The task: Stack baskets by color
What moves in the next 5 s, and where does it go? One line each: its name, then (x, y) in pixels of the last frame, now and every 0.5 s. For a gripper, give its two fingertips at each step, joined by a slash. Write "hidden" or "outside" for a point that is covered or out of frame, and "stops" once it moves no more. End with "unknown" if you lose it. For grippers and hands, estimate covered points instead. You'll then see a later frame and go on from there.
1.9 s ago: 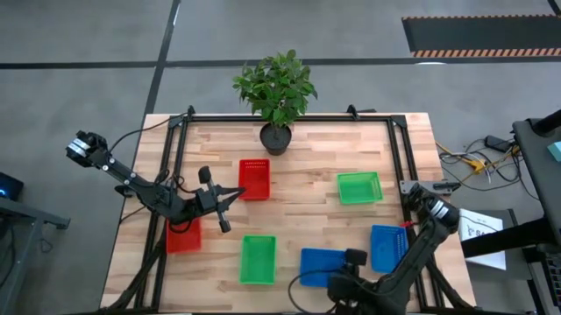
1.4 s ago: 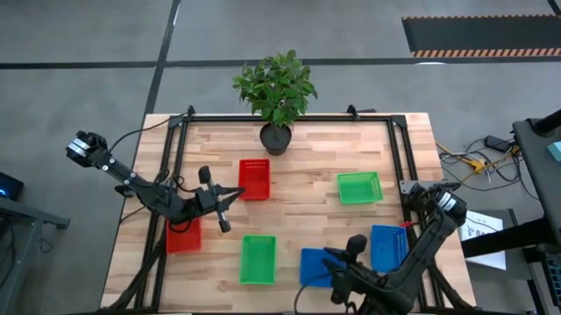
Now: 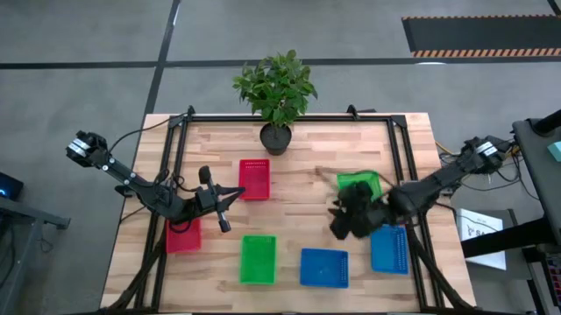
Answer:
green plastic basket: (359, 187) (359, 187) (359, 187) (357, 185) (352, 181) (340, 181) (327, 188) (310, 203) (291, 221) (272, 239) (264, 246)
robot's right gripper: (328, 210)/(332, 205) (341, 189)/(347, 185) (335, 192)/(341, 187) (337, 194)/(343, 189) (340, 191)/(340, 191) (332, 193)/(332, 193) (319, 211)/(319, 211) (307, 223)/(307, 223) (291, 248)/(291, 248) (274, 268)/(274, 268) (269, 270)/(269, 270)

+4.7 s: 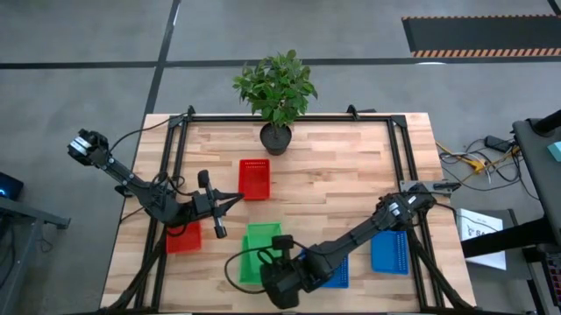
green plastic basket: (265, 246) (264, 246) (263, 247) (263, 247) (262, 249) (261, 250) (260, 252) (259, 254) (258, 255) stops
robot's right gripper: (271, 268)/(271, 268) (269, 270)/(269, 270) (267, 276)/(267, 267) (277, 262)/(276, 256) (290, 228)/(290, 228) (285, 241)/(285, 241) (279, 250)/(279, 250) (278, 256)/(278, 256) (275, 254)/(275, 254) (266, 255)/(266, 255) (270, 255)/(270, 255)

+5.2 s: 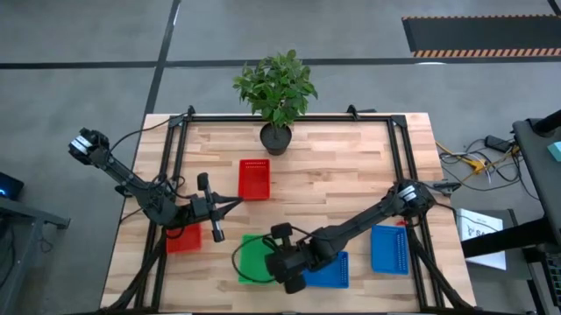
robot's left gripper: (243, 198)/(243, 199) (243, 198)/(243, 198) (251, 208)/(251, 208) (258, 213)/(258, 213) (257, 206)/(257, 206) (238, 222)/(238, 222) (204, 230)/(204, 230) (200, 232)/(203, 232) (195, 249)/(199, 258) (191, 245)/(192, 254) (191, 249)/(191, 251)
robot's right gripper: (273, 257)/(273, 257) (282, 254)/(282, 254) (305, 242)/(305, 242) (319, 234)/(319, 234) (321, 233)/(321, 233) stops

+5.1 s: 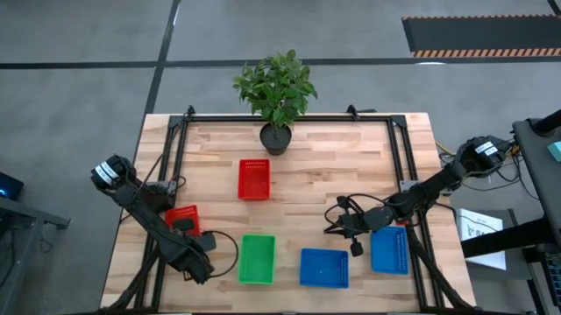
red plastic basket: (183, 228) (188, 239) (219, 234) (244, 212) (260, 179) (254, 172) (254, 177) stops
robot's left gripper: (192, 250)/(192, 250) (200, 256)/(200, 256) (231, 252)/(231, 252) (250, 236)/(250, 236) (264, 201)/(264, 201) (260, 193)/(260, 193) (259, 195)/(259, 195) (258, 193)/(258, 194) (258, 192)/(258, 198) (262, 196)/(262, 203) (272, 185)/(274, 192)
robot's right gripper: (324, 232)/(324, 232) (324, 232)/(324, 232) (328, 229)/(328, 229) (333, 225)/(333, 225) stops

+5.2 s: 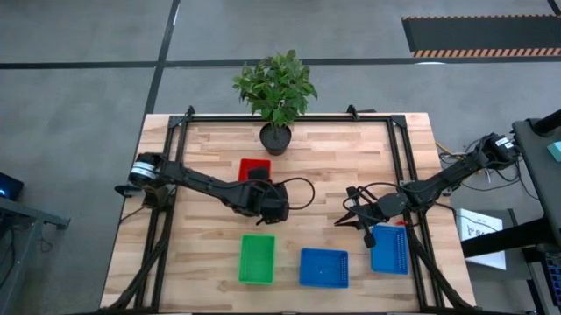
blue plastic basket: (389, 249) (389, 249) (389, 249) (389, 249) (389, 249) (389, 249) (389, 248) (384, 242) (368, 237) (341, 252) (326, 263)
robot's left gripper: (275, 186)/(276, 192) (293, 201)/(295, 209) (299, 213)/(300, 221) (286, 201)/(288, 209) (278, 201)/(279, 209) stops
robot's right gripper: (334, 225)/(334, 225) (334, 224)/(334, 224) (336, 229)/(336, 229) (343, 244)/(343, 244) (366, 250)/(370, 243) (372, 254)/(380, 247) (368, 257)/(376, 251) (371, 254)/(371, 254) (369, 250)/(369, 249) (343, 272)/(343, 272) (332, 283)/(332, 282)

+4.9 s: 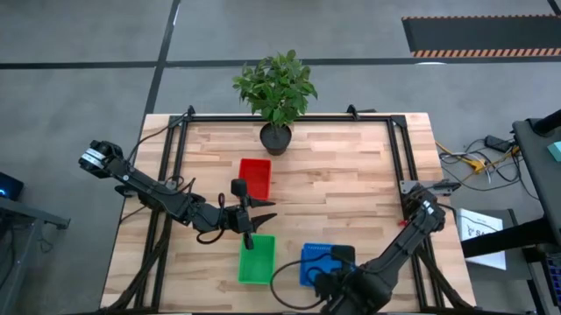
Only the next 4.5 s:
robot's left gripper: (275, 204)/(276, 212) (275, 206)/(276, 215) (274, 211)/(275, 219) (273, 214)/(274, 222) (273, 214)/(273, 223) (273, 214)/(273, 223) (273, 214)/(274, 223) (274, 216)/(275, 224) stops
robot's right gripper: (333, 282)/(333, 282) (329, 281)/(329, 281) (329, 281)/(329, 281) (329, 280)/(329, 280) (328, 284)/(329, 276) (327, 283)/(327, 276) (333, 282)/(333, 280) (334, 271)/(334, 269) (341, 254)/(340, 252) (343, 232)/(343, 230)

